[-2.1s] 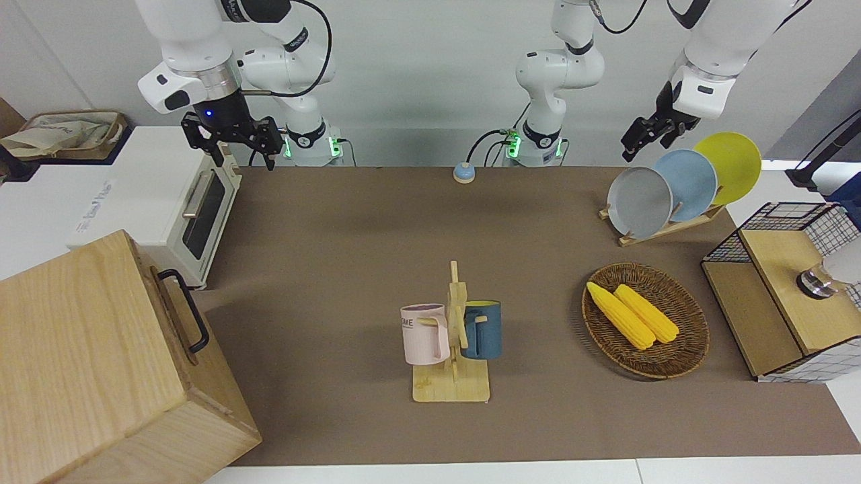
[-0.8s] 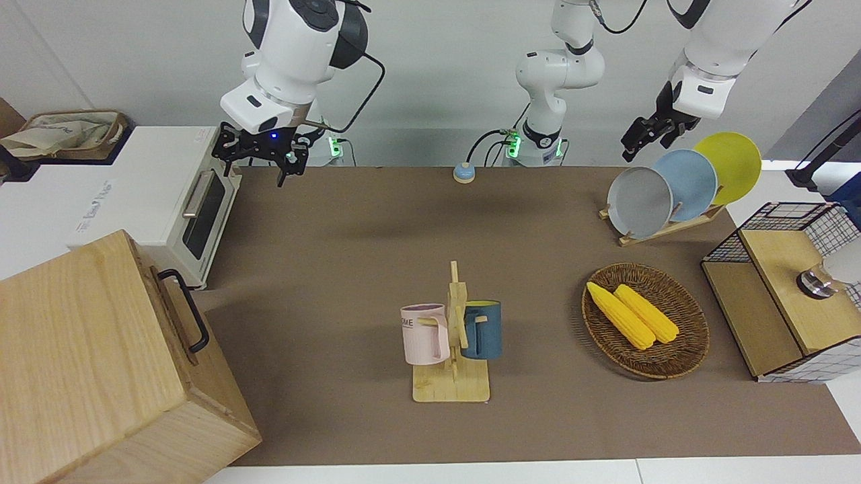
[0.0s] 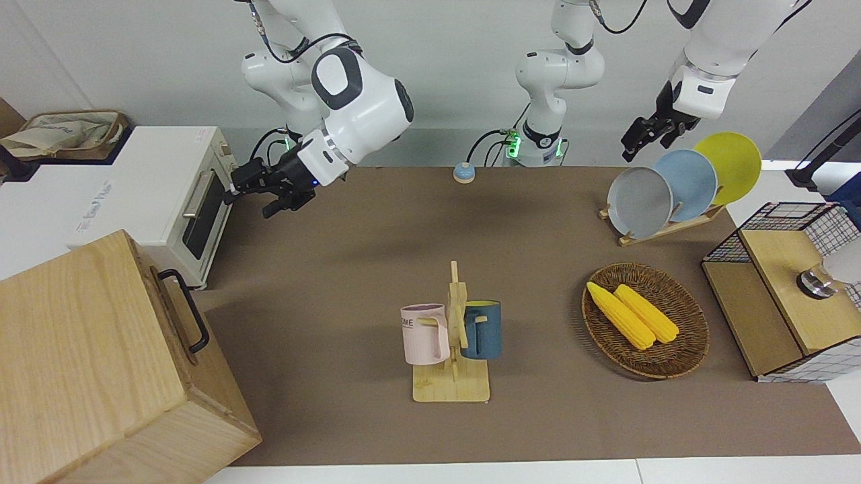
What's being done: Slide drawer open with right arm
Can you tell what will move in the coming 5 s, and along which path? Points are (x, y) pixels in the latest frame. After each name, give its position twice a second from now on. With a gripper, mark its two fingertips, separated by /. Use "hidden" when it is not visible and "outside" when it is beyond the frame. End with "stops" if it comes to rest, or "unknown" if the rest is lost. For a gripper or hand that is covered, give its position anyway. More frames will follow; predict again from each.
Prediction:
wooden drawer with black handle: (102, 360) (102, 360) (102, 360) (102, 360) (102, 360) (102, 360) (103, 360) (104, 359) (114, 355) (138, 343) (165, 329)
small green box: hidden hidden hidden hidden hidden hidden hidden hidden hidden (158, 319) (187, 305)
robot's right gripper: (226, 199)/(263, 212) (237, 229)/(264, 239) (205, 248)/(235, 259) (190, 264)/(221, 277) (183, 275)/(215, 290) (166, 283)/(198, 298) (171, 295)/(180, 299) (174, 296)/(180, 299) (180, 293)/(186, 296) (212, 278)/(217, 281) (237, 265)/(243, 268)

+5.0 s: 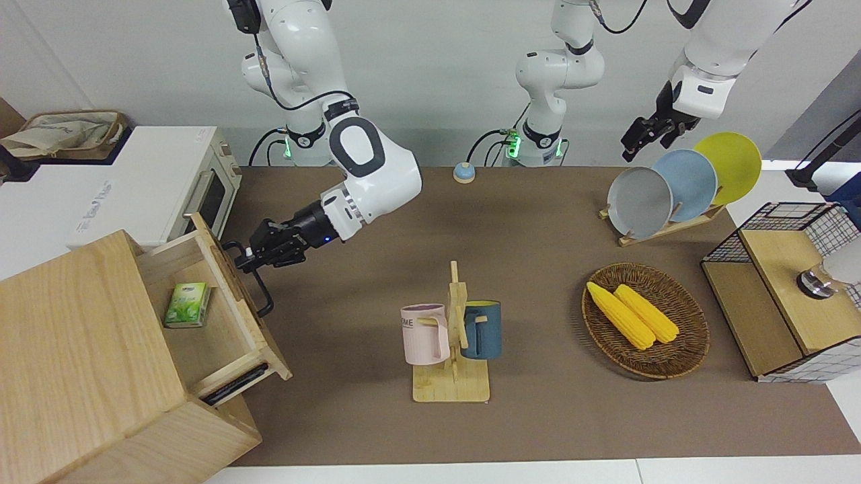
wooden drawer with black handle: (165, 329) (192, 316) (223, 300) (237, 293) (246, 288) stops
small green box: (187, 305) (215, 290) (248, 274) (262, 267) (272, 262) stops
robot's right gripper: (237, 265)/(243, 268) (266, 251)/(271, 254) (297, 236)/(302, 239) (309, 229)/(313, 232) (320, 223)/(324, 226) (318, 219)/(328, 226) (320, 206)/(341, 225) (342, 202)/(363, 219) (355, 197)/(379, 215) (340, 193)/(374, 211) (326, 181)/(368, 196)

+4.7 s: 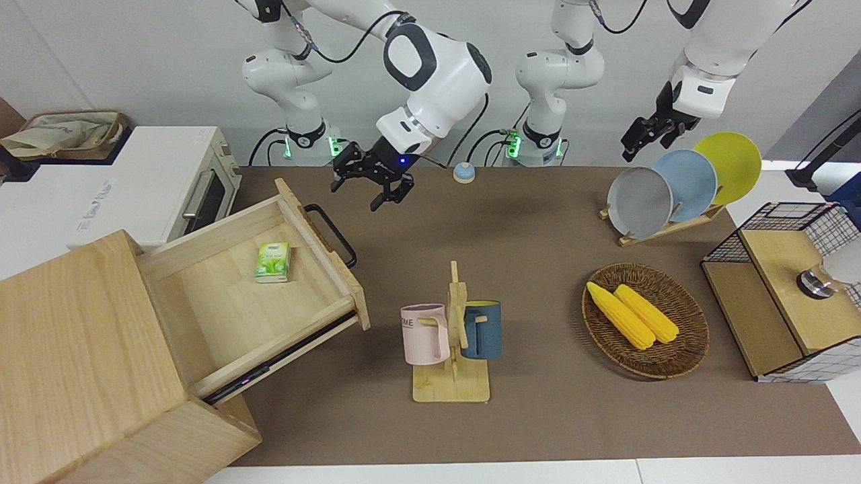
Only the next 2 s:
robot's right gripper: (334, 189)/(370, 207) (318, 175)/(362, 189) (276, 157)/(323, 164) (226, 154)/(271, 160) (230, 158)/(275, 162)

